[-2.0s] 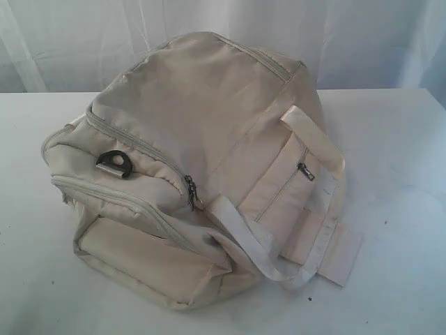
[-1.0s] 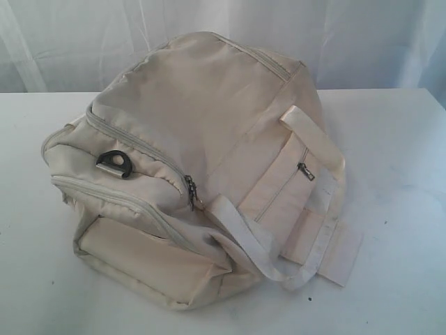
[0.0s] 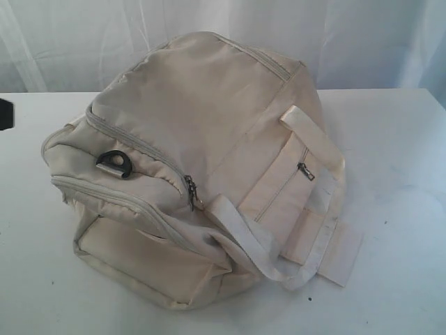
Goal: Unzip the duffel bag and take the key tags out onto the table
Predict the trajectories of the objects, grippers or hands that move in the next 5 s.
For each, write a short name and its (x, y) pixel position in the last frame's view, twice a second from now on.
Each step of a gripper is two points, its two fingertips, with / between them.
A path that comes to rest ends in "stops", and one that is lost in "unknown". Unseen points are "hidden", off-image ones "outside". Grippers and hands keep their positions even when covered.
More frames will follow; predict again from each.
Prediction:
robot's left gripper: (7, 118)/(10, 117) (110, 125)/(112, 126) (114, 158)/(115, 160) (93, 181)/(94, 183) (75, 177)/(76, 180) (91, 163)/(93, 166) (86, 168)/(87, 171) (85, 168)/(87, 171) (85, 168)/(87, 171) (85, 169)/(86, 172) (127, 135)/(130, 140)
robot's right gripper: outside outside outside outside outside (307, 153)/(307, 153) (207, 191)/(229, 172) (211, 225)/(238, 193) (225, 205)/(227, 203) (235, 168)/(235, 168) (252, 173)/(252, 173)

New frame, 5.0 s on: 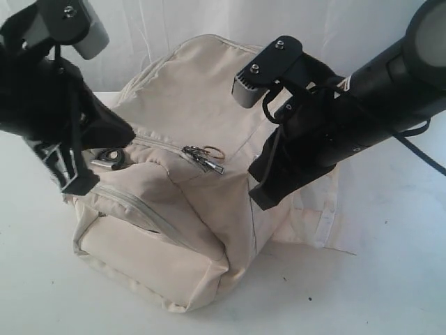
robot's left gripper: (127, 135)/(130, 140) (199, 94)/(211, 105) (198, 113)/(218, 135) (211, 126)/(231, 157) (214, 143)/(227, 163) (211, 137)/(212, 139) (206, 120)/(210, 125) (203, 142)/(224, 164) (217, 171)/(223, 176) (215, 141)/(216, 142) (205, 136)/(220, 152)

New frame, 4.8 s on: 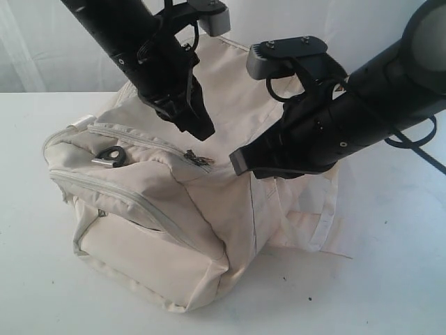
robot's left gripper: (211, 134)/(214, 136) (203, 147)/(225, 171) (210, 172)/(222, 185) (215, 143)/(228, 155) (206, 114)/(221, 126) (192, 82)/(209, 95) (160, 109)/(176, 125) (121, 97)/(139, 116) (81, 87)/(98, 109) (62, 96)/(82, 113) (74, 103)/(93, 118)
robot's right gripper: (255, 169)/(255, 169) (255, 169)/(255, 169) (255, 171)/(256, 171) (255, 169)/(255, 169) (255, 168)/(255, 168) (254, 166)/(255, 166) (254, 167)/(255, 167) (255, 167)/(255, 167) (253, 173)/(254, 173) (254, 175)/(255, 175) (261, 177)/(276, 168)

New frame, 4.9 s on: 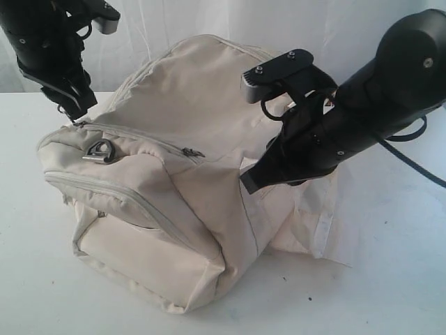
beige duffel bag: (191, 167) (193, 169) (196, 170) (198, 171) (204, 184) (218, 195) (233, 195) stops
robot's left gripper: (66, 100)/(86, 116) (83, 106)/(101, 120) (81, 101)/(99, 116) (81, 92)/(100, 106) (90, 105)/(108, 119) (90, 106)/(107, 119) (90, 110)/(92, 112) (99, 112)/(101, 113) (123, 106)/(150, 125) (119, 175)/(139, 194) (126, 172)/(147, 191)
robot's right gripper: (265, 176)/(270, 173) (216, 131)/(256, 105) (125, 176)/(160, 131) (130, 213)/(134, 207) (202, 276)/(204, 270) (277, 277)/(277, 271) (329, 247)/(330, 241) (307, 248)/(323, 211) (268, 216)/(303, 177) (250, 207)/(287, 172) (244, 197)/(282, 163)

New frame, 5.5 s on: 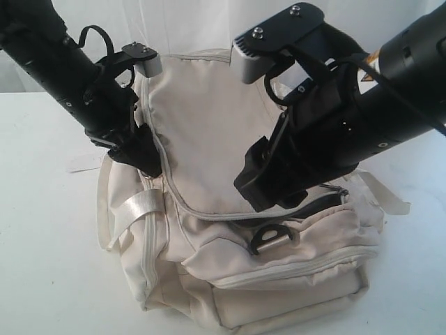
beige duffel bag: (233, 195) (233, 195) (233, 195) (233, 195) (233, 195) (233, 195) (233, 196) (236, 199) (239, 201) stops
robot's left gripper: (148, 154)/(169, 171) (146, 161)/(167, 179) (149, 166)/(162, 177) (133, 149)/(147, 162) (118, 102)/(133, 117) (115, 105)/(130, 120) (115, 105)/(129, 120) (119, 107)/(120, 108) (129, 144)/(130, 146) (147, 182)/(148, 184) (148, 182)/(158, 207)
robot's right gripper: (239, 189)/(278, 156) (239, 188)/(277, 155) (239, 188)/(277, 155) (229, 193)/(267, 159) (156, 200)/(192, 157) (131, 184)/(167, 143) (166, 179)/(170, 172) (190, 208)/(191, 205) (204, 214)/(206, 211) stops

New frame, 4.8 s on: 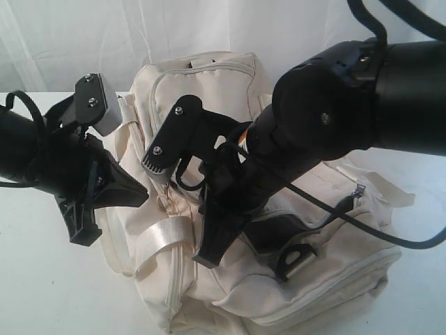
beige duffel bag: (240, 202) (240, 202) (240, 202) (240, 202) (242, 203) (245, 206) (252, 208) stops
robot's left gripper: (146, 197)/(148, 201) (152, 187)/(164, 215) (172, 184)/(182, 213) (175, 211)/(176, 214) (139, 156)/(141, 159) (118, 107)/(121, 110) (105, 103)/(108, 106) (87, 103)/(90, 106) (103, 118)/(105, 121) (110, 82)/(112, 84) (133, 81)/(135, 83)
robot's right gripper: (206, 215)/(207, 212) (206, 216)/(208, 213) (207, 216)/(208, 213) (207, 217)/(209, 214) (207, 221)/(209, 218) (227, 241)/(228, 238) (276, 230)/(277, 227) (285, 211)/(286, 209) (216, 178)/(247, 143) (147, 170)/(179, 134) (145, 161)/(147, 159)

